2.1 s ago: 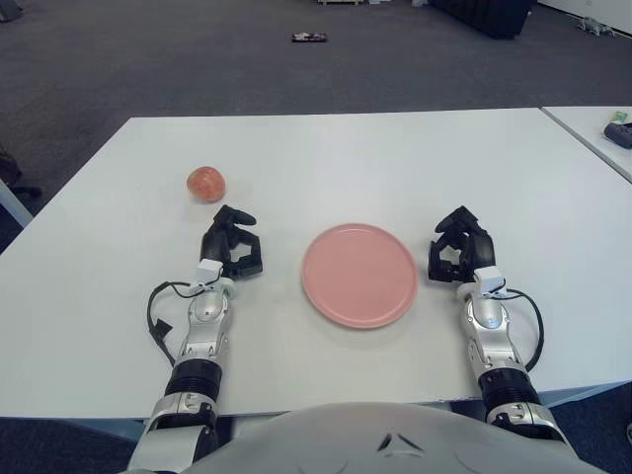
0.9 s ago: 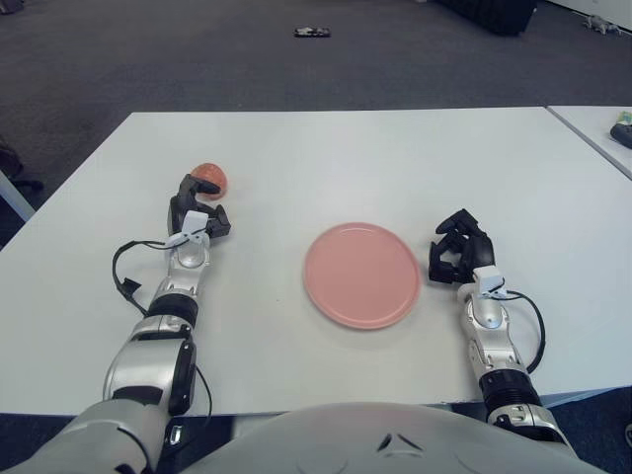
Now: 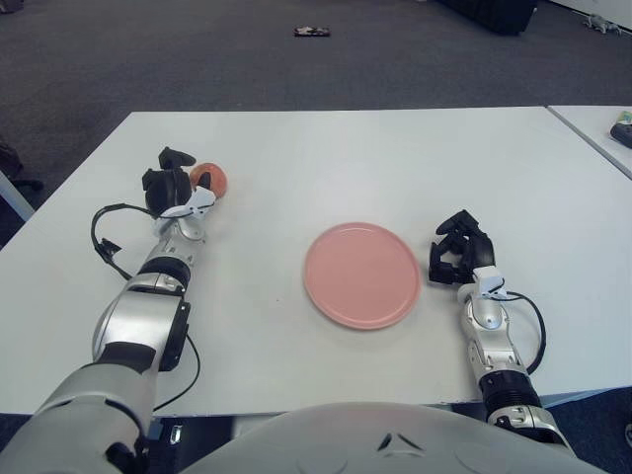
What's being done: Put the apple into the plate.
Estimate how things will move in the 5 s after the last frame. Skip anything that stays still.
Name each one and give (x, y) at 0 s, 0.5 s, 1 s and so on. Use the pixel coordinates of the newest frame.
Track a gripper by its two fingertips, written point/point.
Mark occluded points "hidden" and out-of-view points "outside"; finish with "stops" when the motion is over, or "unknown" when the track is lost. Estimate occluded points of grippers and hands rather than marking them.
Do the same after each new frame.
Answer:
red apple: (208, 181) (208, 181) (208, 181) (208, 181) (208, 181) (208, 181) (209, 181) (210, 183) (210, 189) (210, 200) (211, 203)
left gripper: (206, 173)/(195, 161) (220, 172)/(173, 133) (231, 190)/(190, 140) (235, 190)/(200, 138) (240, 194)/(210, 143) (242, 197)/(217, 152) (241, 198)/(221, 159) (237, 196)/(221, 162) (232, 193)/(223, 167) (227, 189)/(224, 177) (226, 188)/(223, 181)

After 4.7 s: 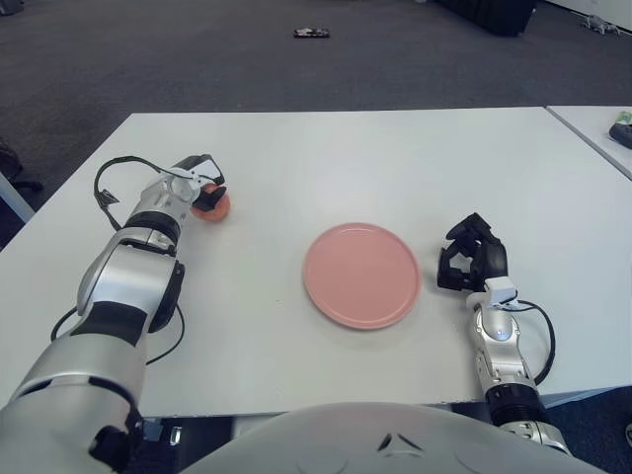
red apple: (210, 202) (211, 203) (214, 204) (218, 204) (215, 208) (207, 215) stops
left gripper: (226, 188)/(223, 181) (226, 188)/(223, 182) (229, 190)/(228, 184) (237, 194)/(237, 187) (241, 195)/(242, 187) (243, 192)/(246, 184) (245, 189)/(249, 182) (244, 184)/(248, 174) (238, 174)/(240, 155) (230, 167)/(227, 122) (227, 182)/(224, 126)

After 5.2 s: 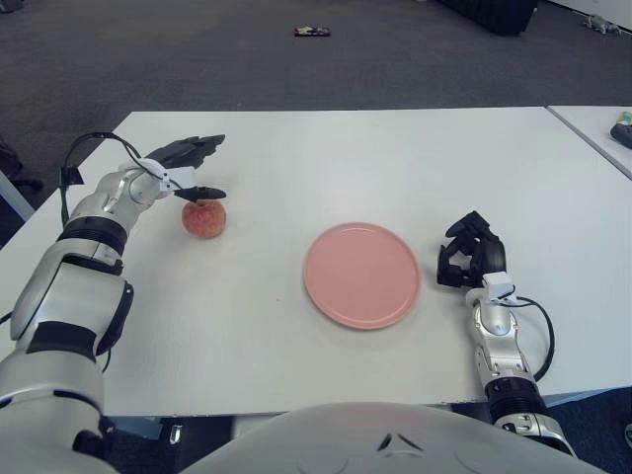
red apple: (204, 217) (205, 216) (205, 216) (207, 214) (209, 212) (212, 209) (213, 209) (217, 207) (216, 207) (216, 207) (221, 206)
left gripper: (226, 195)/(225, 136) (221, 217)/(225, 161) (218, 231)/(227, 175) (223, 235)/(229, 177) (231, 234)/(231, 176) (238, 228)/(233, 173) (237, 227)/(234, 182) (234, 228)/(241, 201) (231, 228)/(241, 202) (231, 227)/(242, 201) (237, 224)/(246, 198)

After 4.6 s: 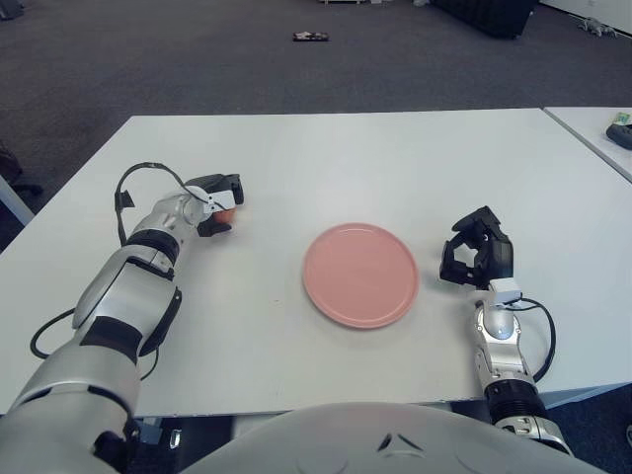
red apple: (216, 207) (223, 205) (229, 203) (260, 170) (299, 183) (339, 220) (347, 252) (344, 259) (347, 258) (350, 258) (354, 260)
pink plate: (361, 276) (361, 276) (361, 276) (361, 276) (361, 276) (361, 276) (361, 276) (364, 275) (368, 273) (372, 272) (376, 278)
left gripper: (231, 227)/(242, 202) (238, 224)/(247, 197) (246, 220)/(252, 193) (276, 189)/(280, 158) (310, 206)/(320, 176) (340, 247)/(362, 223) (341, 279)/(370, 264) (338, 286)/(367, 276) (341, 285)/(371, 277) (345, 283)/(374, 277) (350, 292)/(388, 262)

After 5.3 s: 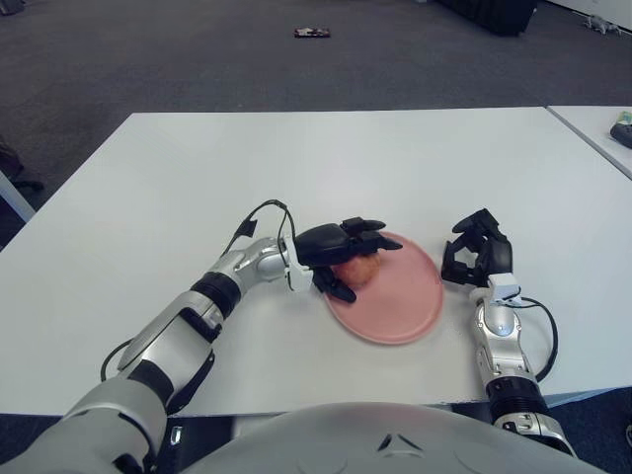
red apple: (357, 264) (358, 264) (358, 264) (358, 264) (358, 264) (356, 263) (355, 264) (341, 263) (335, 263) stops
pink plate: (383, 287) (384, 288) (384, 288) (384, 288) (384, 287) (382, 287) (380, 287) (366, 287) (359, 287) stops
left gripper: (354, 300)/(402, 246) (357, 305)/(406, 236) (341, 267)/(374, 200) (325, 228)/(342, 164) (309, 190)/(310, 127) (276, 167)/(270, 153) (259, 193)/(265, 185) (260, 196)/(263, 189) (262, 197)/(264, 192) (265, 198)/(265, 193) (268, 202)/(268, 197)
right gripper: (461, 239)/(452, 231) (460, 239)/(451, 231) (460, 239)/(451, 231) (460, 240)/(450, 232) (459, 240)/(449, 232) (453, 236)/(443, 228) (431, 232)/(422, 222) (416, 235)/(406, 226) (409, 236)/(398, 228) stops

